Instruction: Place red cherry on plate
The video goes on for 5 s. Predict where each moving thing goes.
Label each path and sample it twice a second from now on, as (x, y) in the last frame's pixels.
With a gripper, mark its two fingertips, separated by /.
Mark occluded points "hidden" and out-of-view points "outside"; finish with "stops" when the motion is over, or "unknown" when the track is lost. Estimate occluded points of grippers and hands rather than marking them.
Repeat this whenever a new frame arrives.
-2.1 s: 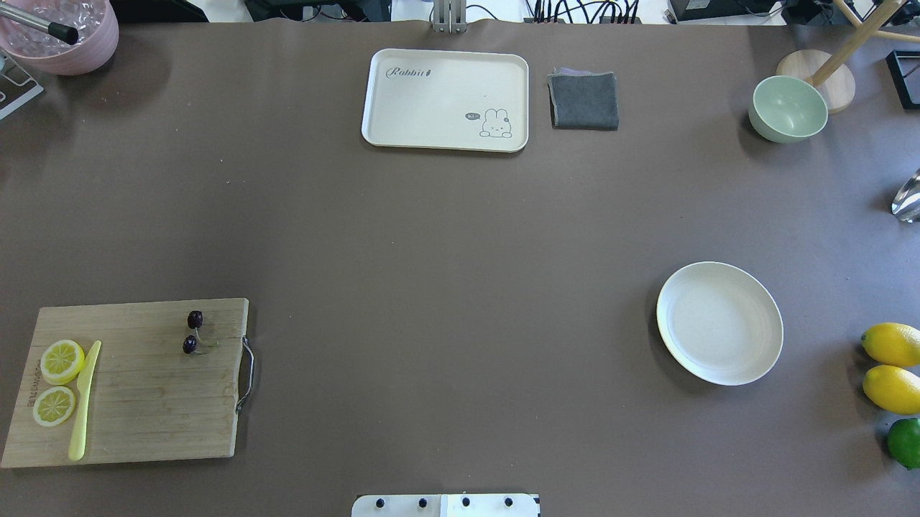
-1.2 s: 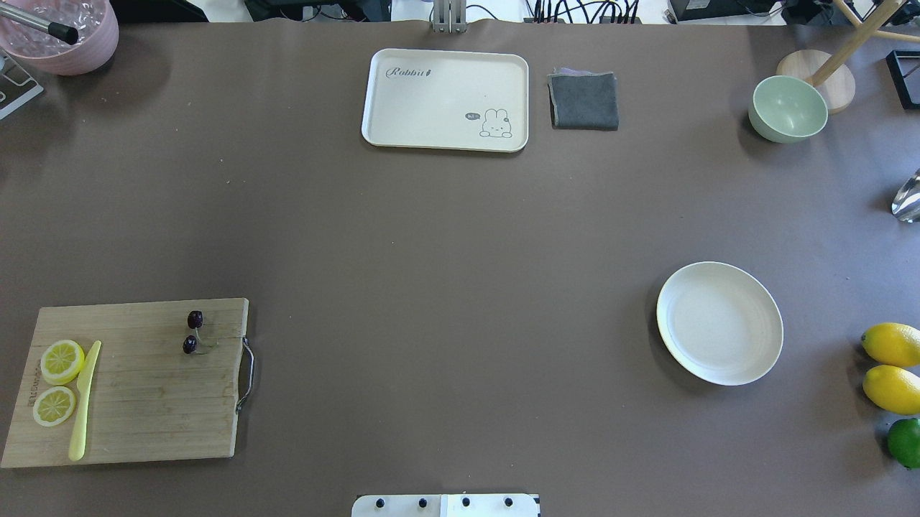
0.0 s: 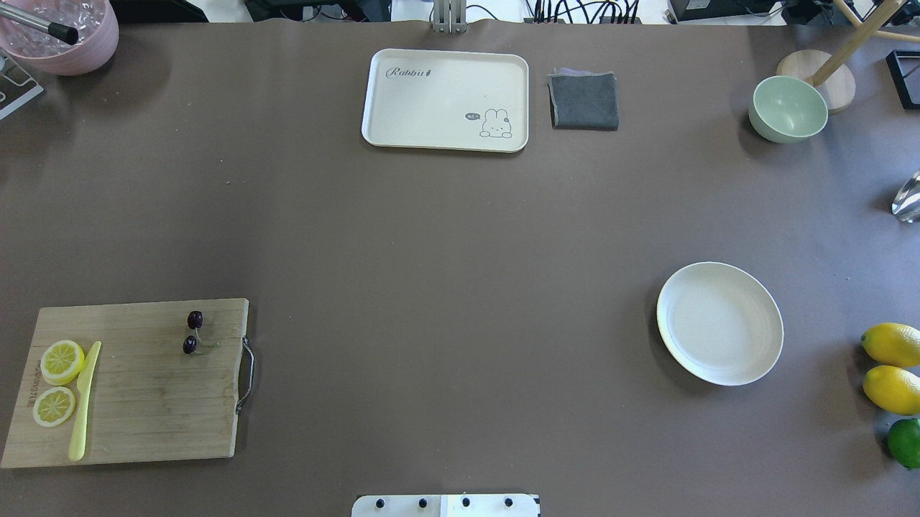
round white plate: (720, 323) (720, 323) (720, 323) (720, 323) (727, 326) (712, 328) (665, 304) (552, 264) (468, 272) (450, 290) (450, 290)
robot's left gripper: outside outside/(5, 144) outside/(16, 147) outside/(16, 149) outside/(15, 151) outside/(14, 152) outside/(15, 152) (0, 160)/(47, 162) (70, 192)/(114, 185) (171, 262)/(217, 253) (186, 310)/(238, 305)
robot's right gripper: outside (808, 232)/(857, 234) (772, 304)/(817, 303) (766, 331)/(806, 331) (765, 328)/(784, 328) (761, 323)/(764, 323) (702, 295)/(704, 295) (572, 271)/(574, 272) (508, 292)/(517, 294) (495, 282)/(536, 293) (552, 214)/(602, 226)

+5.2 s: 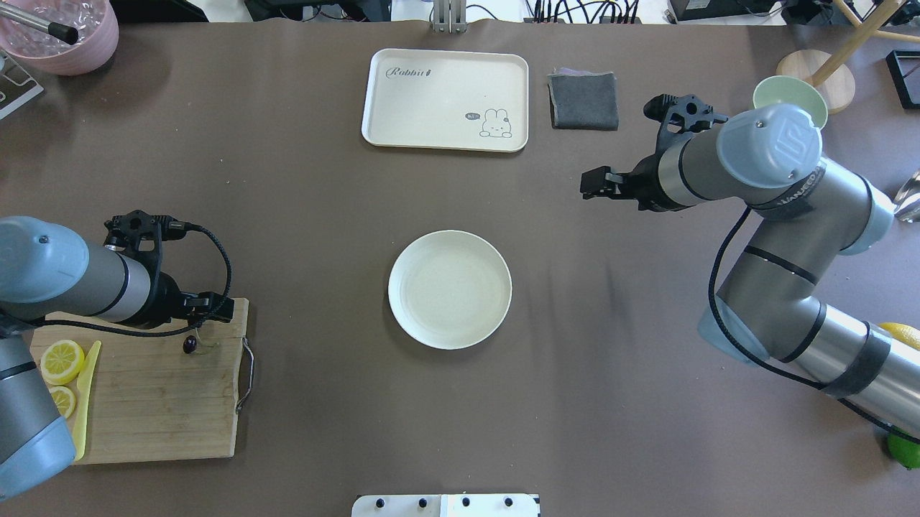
pair of dark red cherries: (194, 332) (194, 332) (194, 332) (194, 332) (194, 332) (194, 333) (209, 320) (229, 303) (284, 288) (362, 290) (406, 289)
robot's left gripper: (175, 314)/(229, 314) (172, 312)/(222, 318) (188, 323)/(214, 326) (182, 327)/(208, 331) (182, 328)/(205, 331) (187, 328)/(205, 331) (189, 325)/(199, 327) (215, 305)/(220, 306) (290, 277)/(295, 278) (365, 282)/(370, 282) (430, 284)/(436, 283)
robot's right gripper: (584, 195)/(635, 206) (634, 177)/(685, 184) (689, 155)/(742, 158) (703, 151)/(757, 154) (705, 151)/(759, 154) (705, 151)/(759, 154) (708, 148)/(762, 151) (739, 138)/(794, 140) (852, 130)/(912, 130) outside outside

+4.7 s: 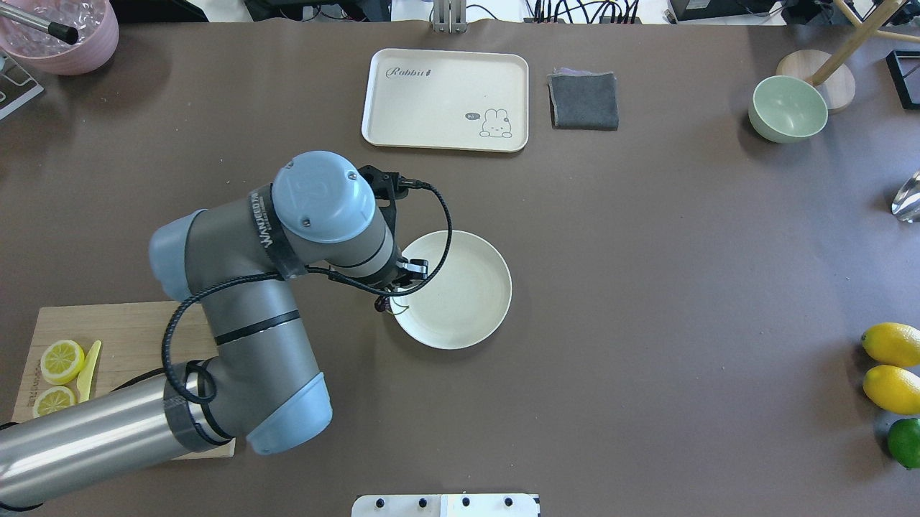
pair of dark red cherries: (388, 293) (416, 287) (443, 281) stops
robot's left gripper: (388, 285)/(394, 286) (441, 281)/(447, 281) (433, 274)/(458, 273) (354, 232)/(413, 235) (120, 108)/(192, 126) outside outside outside stops

